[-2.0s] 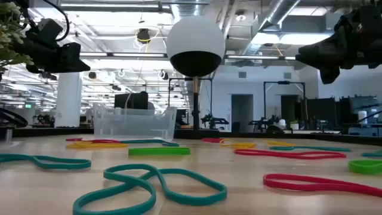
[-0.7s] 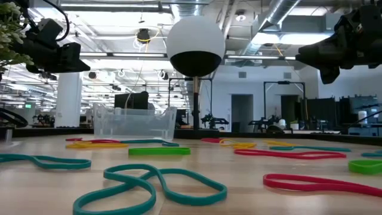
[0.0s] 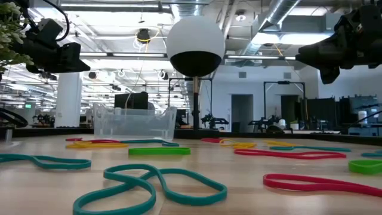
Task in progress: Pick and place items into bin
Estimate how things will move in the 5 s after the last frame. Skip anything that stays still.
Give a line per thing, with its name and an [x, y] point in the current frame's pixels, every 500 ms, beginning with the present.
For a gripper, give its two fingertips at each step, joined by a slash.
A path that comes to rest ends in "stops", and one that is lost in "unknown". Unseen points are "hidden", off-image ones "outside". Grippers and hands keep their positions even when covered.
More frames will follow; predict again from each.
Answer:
robot's left gripper: [83, 70]/[89, 69] [83, 70]/[89, 69] [83, 70]/[89, 69] [84, 70]/[90, 69] [91, 69]/[96, 65] [98, 66]/[101, 60] [98, 66]/[101, 60] [89, 69]/[94, 65] [88, 70]/[93, 67] [88, 69]/[94, 66] [94, 68]/[98, 63]

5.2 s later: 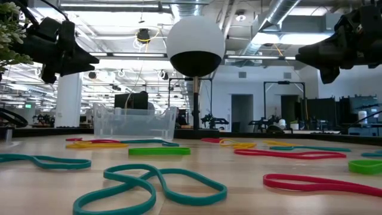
yellow rubber band: [279, 143] [279, 143] [279, 143] [279, 143] [279, 143] [279, 143] [277, 143] [272, 143] [237, 111] [184, 57] [161, 84]
robot's right gripper: [298, 53]/[295, 58] [298, 50]/[295, 54] [297, 40]/[295, 45] [292, 19]/[287, 23] [275, 105]/[276, 106] [265, 134]/[269, 133] [269, 142]/[273, 142] [264, 147]/[268, 146] [248, 135]/[248, 135] [184, 36]/[184, 36] [169, 56]/[169, 56]

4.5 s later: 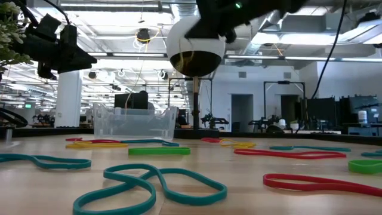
yellow rubber band: [184, 57] [161, 84] [138, 110] [142, 117] [145, 124] [144, 136] stops
robot's left gripper: [91, 65]/[96, 62] [91, 64]/[96, 61] [92, 64]/[96, 61] [91, 64]/[96, 61] [91, 64]/[96, 61] [91, 64]/[96, 61] [91, 64]/[96, 61] [91, 65]/[96, 61] [94, 62]/[98, 58] [95, 15]/[96, 9] [119, 30]/[115, 27]
robot's right gripper: [184, 36]/[184, 36] [169, 56]/[169, 56] [147, 85]/[147, 85] [147, 98]/[147, 98] [153, 107]/[153, 107] [153, 108]/[156, 108] [149, 84]/[152, 84] [214, 108]/[213, 107] [250, 130]/[248, 129] [244, 136]/[242, 136] [245, 140]/[244, 139]

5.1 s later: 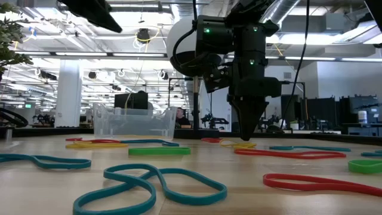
yellow rubber band: [238, 144] [238, 144] [213, 123] [167, 83] [155, 94] [155, 116] [157, 130] [156, 132] stops
robot's left gripper: [122, 31]/[118, 28] [125, 50]/[119, 45] [124, 53]/[119, 49] [123, 55]/[117, 51] [123, 55]/[118, 51] [123, 55]/[118, 51] [124, 55]/[119, 52] [122, 59]/[117, 54] [116, 95]/[108, 90] [109, 139]/[101, 138] [115, 139]/[109, 139]
robot's right gripper: [245, 140]/[244, 139] [248, 152]/[247, 151] [224, 141]/[224, 141] [165, 81]/[165, 81] [159, 91]/[159, 91] [157, 115]/[157, 115] [156, 114]/[158, 113] [149, 107]/[151, 106] [170, 71]/[171, 68] [221, 54]/[223, 53] [262, 66]/[261, 68]

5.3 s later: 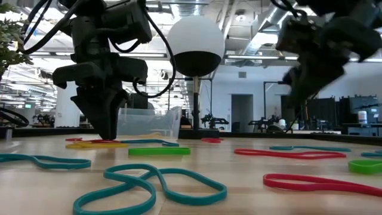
yellow rubber band: [97, 145] [97, 145] [97, 145] [121, 114] [145, 82] [155, 116] [156, 121] [153, 128] [148, 133] [146, 135] [144, 135]
robot's left gripper: [114, 139]/[109, 140] [121, 147]/[116, 149] [121, 145]/[120, 145] [142, 72]/[142, 72] [153, 59]/[153, 59] [157, 94]/[157, 94] [163, 100]/[163, 100] [163, 114]/[163, 114] [162, 123]/[162, 123] [159, 122]/[159, 123] [155, 94]/[154, 95]
robot's right gripper: [292, 107]/[289, 109] [290, 94]/[285, 97] [290, 94]/[285, 97] [290, 94]/[284, 97] [290, 94]/[285, 97] [291, 95]/[285, 98] [291, 95]/[285, 98] [291, 95]/[286, 98] [293, 97]/[287, 100] [286, 97]/[282, 100] [366, 59]/[363, 66]

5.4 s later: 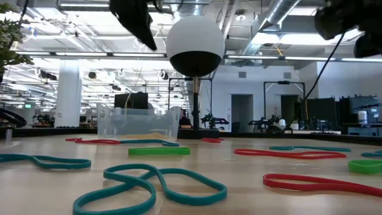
yellow rubber band: hidden hidden hidden hidden hidden hidden hidden hidden [355, 134] [260, 97] [184, 67]
robot's left gripper: [155, 49]/[154, 49] [150, 36]/[148, 36] [151, 35]/[149, 35] [151, 35]/[149, 35] [153, 34]/[151, 34] [153, 34]/[151, 33] [153, 34]/[151, 33] [157, 33]/[155, 32] [151, 43]/[149, 42] [142, 48]/[141, 50] [124, 53]/[124, 55]
robot's right gripper: outside outside outside outside outside outside outside outside [328, 109]/[328, 109] [237, 56]/[237, 56] [181, 41]/[181, 41]

